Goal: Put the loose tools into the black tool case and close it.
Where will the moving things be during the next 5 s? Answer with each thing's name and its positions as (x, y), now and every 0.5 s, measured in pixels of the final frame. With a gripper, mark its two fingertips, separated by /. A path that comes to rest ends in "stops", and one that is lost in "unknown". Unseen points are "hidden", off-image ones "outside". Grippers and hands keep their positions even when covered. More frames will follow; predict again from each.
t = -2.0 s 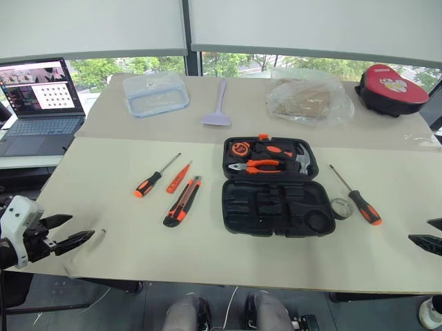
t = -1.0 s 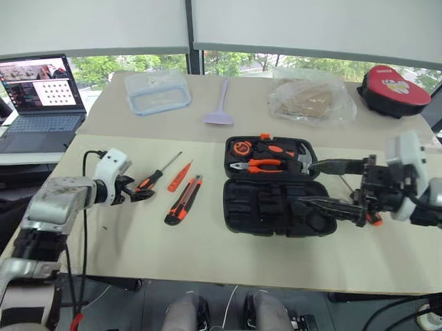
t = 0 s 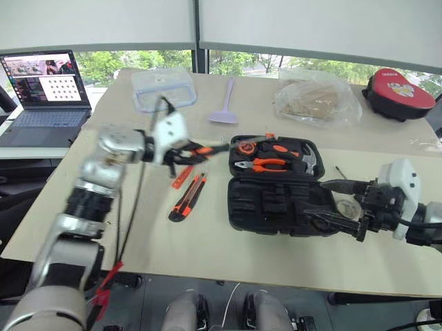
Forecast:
black and orange screwdriver: (224, 147) (254, 182) (261, 185) (262, 191) (264, 191) (264, 191) (268, 186) stops
left gripper: (206, 148)/(207, 159) (244, 179)/(243, 186) (256, 179)/(254, 185) (267, 176)/(264, 179) (267, 189)/(264, 192) (268, 189)/(264, 193) (275, 183)/(271, 188) (270, 187)/(264, 195) (273, 182)/(270, 186) (271, 183)/(268, 187) (213, 179)/(209, 210)
right gripper: (320, 183)/(304, 211) (333, 187)/(313, 212) (332, 189)/(312, 213) (332, 191)/(312, 215) (330, 194)/(309, 219) (328, 197)/(307, 221) (332, 194)/(309, 217) (331, 194)/(309, 218) (333, 195)/(311, 218) (338, 197)/(314, 217) (393, 200)/(367, 208)

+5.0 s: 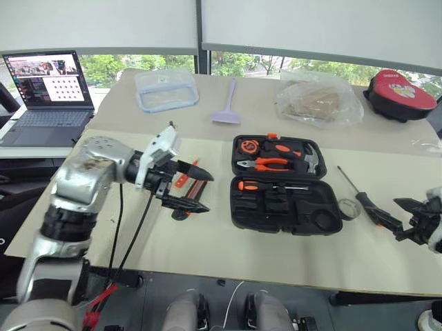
black and orange screwdriver: (364, 203) (364, 200) (338, 161) (291, 189) (295, 190) (293, 192) stops
left gripper: (213, 179)/(209, 210) (213, 183)/(211, 219) (211, 183)/(208, 219) (210, 183)/(207, 218) (208, 181)/(205, 215) (207, 178)/(205, 212) (207, 176)/(205, 209) (206, 175)/(205, 208) (204, 174)/(205, 207) (202, 172)/(204, 203) (183, 171)/(187, 190)
right gripper: (393, 200)/(367, 208) (382, 210)/(364, 217) (360, 168)/(352, 179) (314, 185)/(311, 198) (310, 182)/(308, 194) (294, 178)/(293, 186) (286, 193)/(285, 197) (284, 191)/(283, 196) (284, 187)/(284, 191) (282, 188)/(281, 192) (277, 174)/(272, 190)

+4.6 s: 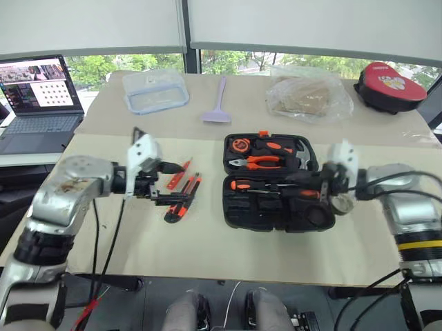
black and orange screwdriver: (259, 185) (261, 186) (264, 186) (266, 186) stops
black and orange screwdriver: (289, 193) (292, 194) (294, 195) stops
orange voltage tester pen: (179, 176) (182, 175) (184, 174) (194, 166) (205, 157) (247, 181) (261, 199) stops
black and orange utility knife: (184, 199) (186, 198) (189, 197) (191, 196) (194, 195) (193, 196) (191, 197) (191, 196) (193, 196) hidden hidden
black tool case: (276, 184) (278, 185) (281, 185) (284, 186) stops
left gripper: (185, 170)/(191, 199) (183, 171)/(185, 188) (181, 173)/(180, 177) (197, 163)/(196, 169) (205, 152)/(207, 161) (246, 175)/(245, 185) (259, 194)/(258, 203) (260, 192)/(260, 201) (268, 188)/(265, 192) (264, 198)/(262, 201) (229, 193)/(234, 203)
right gripper: (286, 177)/(286, 181) (274, 173)/(268, 192) (262, 170)/(251, 203) (277, 185)/(265, 216) (299, 201)/(287, 232) (306, 200)/(291, 229) (308, 201)/(292, 230) (308, 198)/(292, 228) (308, 197)/(292, 224) (302, 202)/(286, 230) (295, 200)/(281, 229)

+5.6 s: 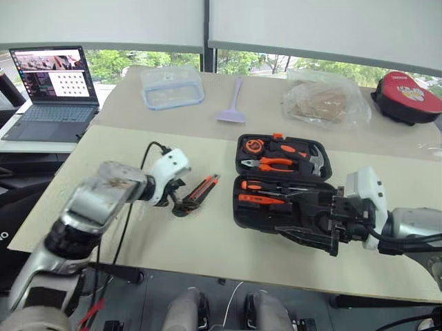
black and orange utility knife: (196, 196) (192, 186) (211, 186) (249, 203) (264, 213) (267, 215) stops
left gripper: (186, 188)/(200, 205) (186, 184)/(196, 196) (202, 181)/(205, 196) (238, 193)/(235, 212) (253, 202)/(249, 219) (256, 203)/(256, 223) (259, 206)/(256, 220) (261, 209)/(257, 217) (256, 207)/(251, 218) (239, 200)/(234, 225) (223, 192)/(217, 231)
right gripper: (286, 197)/(275, 228) (285, 197)/(272, 227) (296, 194)/(279, 222) (320, 198)/(300, 222) (331, 210)/(309, 232) (332, 210)/(309, 232) (330, 211)/(307, 232) (328, 211)/(306, 232) (329, 211)/(310, 231) (335, 210)/(323, 227) (340, 210)/(335, 223)

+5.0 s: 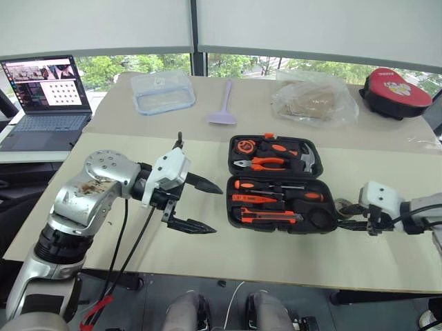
black and orange screwdriver: (263, 185) (263, 185) (263, 185) (264, 185) (263, 193) (260, 206) (259, 217) stops
black and orange screwdriver: (293, 195) (293, 195) (293, 195) (295, 195) (295, 204) (293, 219) (293, 230) stops
orange voltage tester pen: (256, 199) (256, 199) (256, 199) (258, 199) (256, 207) (252, 221) (250, 233) (251, 233) (249, 231) stops
black and orange utility knife: (268, 217) (268, 217) (268, 217) (269, 218) (267, 227) (264, 243) (262, 256) (262, 256) (260, 254) stops
roll of tape: (343, 209) (332, 214) (320, 217) (323, 219) (323, 230) (323, 248) (322, 262) (323, 262) (322, 262) (319, 263) (318, 265)
black tool case: (279, 185) (279, 185) (279, 185) (281, 185) (280, 194) (279, 208) (278, 219) stops
left gripper: (223, 192)/(217, 231) (225, 192)/(218, 230) (227, 192)/(220, 230) (213, 183)/(215, 200) (217, 193)/(218, 201) (218, 211)/(217, 215) (214, 199)/(212, 203) (229, 169)/(227, 173) (236, 170)/(235, 174) (233, 168)/(232, 172) (233, 168)/(232, 172)
right gripper: (340, 210)/(335, 223) (333, 215)/(330, 225) (325, 217)/(320, 230) (352, 194)/(345, 202) (345, 201)/(342, 206) (336, 220)/(336, 225) (344, 209)/(335, 216) (332, 173)/(320, 182) (313, 173)/(312, 177) (313, 173)/(312, 177) (317, 174)/(316, 179)

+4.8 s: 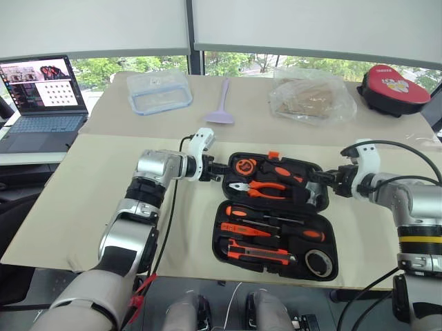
black and orange screwdriver: (257, 215) (256, 216) (256, 217) (256, 217) (253, 199) (250, 193) (247, 197) (242, 200) hidden hidden hidden
black and orange screwdriver: (291, 230) (290, 233) (290, 234) (290, 234) (286, 211) (281, 205) (277, 211) (273, 215) hidden hidden hidden
orange voltage tester pen: (247, 230) (246, 231) (245, 232) (245, 232) (244, 212) (241, 205) (236, 208) (231, 211) hidden hidden hidden
black and orange utility knife: (258, 253) (255, 255) (255, 255) (255, 255) (255, 230) (250, 225) (245, 229) (239, 233) hidden hidden hidden
roll of tape: (318, 263) (317, 267) (316, 268) (316, 268) (315, 238) (307, 232) (301, 238) (294, 243) hidden hidden hidden
black tool case: (276, 217) (275, 219) (275, 220) (275, 220) (273, 193) (269, 187) (267, 196) (262, 208) (266, 220) (261, 215) (273, 207)
left gripper: (233, 168)/(231, 172) (233, 168)/(232, 172) (233, 168)/(232, 172) (233, 168)/(232, 172) (226, 152)/(225, 156) (219, 146)/(221, 153) (208, 153)/(215, 164) (191, 164)/(207, 180) (159, 166)/(173, 188) (212, 179)/(211, 184) (232, 168)/(230, 173)
right gripper: (311, 173)/(309, 178) (324, 176)/(323, 180) (327, 178)/(326, 182) (324, 182)/(324, 187) (323, 157)/(323, 161) (326, 159)/(321, 165) (331, 177)/(319, 185) (334, 200)/(314, 217) (317, 269)/(314, 290) (292, 254)/(291, 259) (312, 225)/(312, 228)

